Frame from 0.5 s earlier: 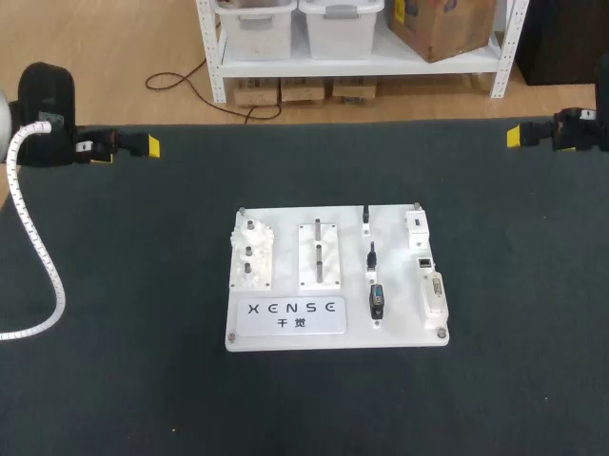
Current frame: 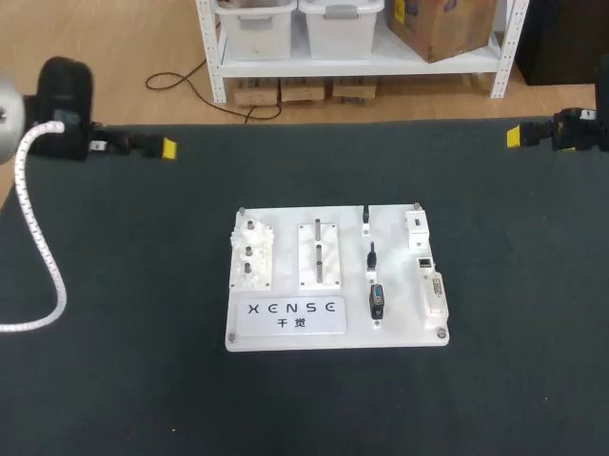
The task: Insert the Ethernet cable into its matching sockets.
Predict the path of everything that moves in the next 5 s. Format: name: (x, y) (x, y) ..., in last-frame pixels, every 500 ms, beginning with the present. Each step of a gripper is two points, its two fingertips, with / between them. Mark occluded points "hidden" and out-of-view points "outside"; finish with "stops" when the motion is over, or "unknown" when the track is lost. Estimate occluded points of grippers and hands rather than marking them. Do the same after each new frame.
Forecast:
robot's left gripper: (126, 151)/(169, 153) (218, 149)/(247, 172) (266, 182)/(270, 225) (284, 198)/(272, 250) (279, 213)/(273, 265) stops
robot's right gripper: (511, 141)/(553, 144) (511, 141)/(553, 144) (511, 141)/(553, 144) (511, 141)/(553, 144) (511, 141)/(553, 144) (499, 148)/(541, 148) (388, 188)/(439, 191) (356, 247)/(414, 243) (352, 261)/(410, 251) (350, 258)/(404, 252) (366, 256)/(379, 255)

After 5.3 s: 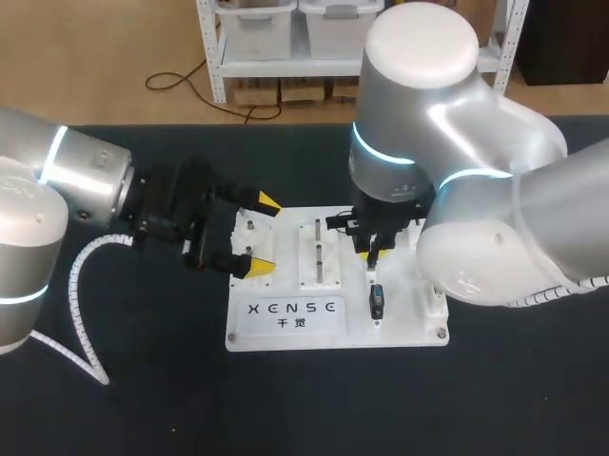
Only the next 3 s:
black Ethernet plug: (372, 256) (383, 247) (421, 243) (427, 249) stops
robot's right gripper: (369, 256)/(376, 255) (379, 245)/(387, 244) (417, 241)/(425, 240) (424, 247)/(432, 246) (422, 246)/(430, 245) (423, 250)/(430, 249) (422, 252)/(430, 251)

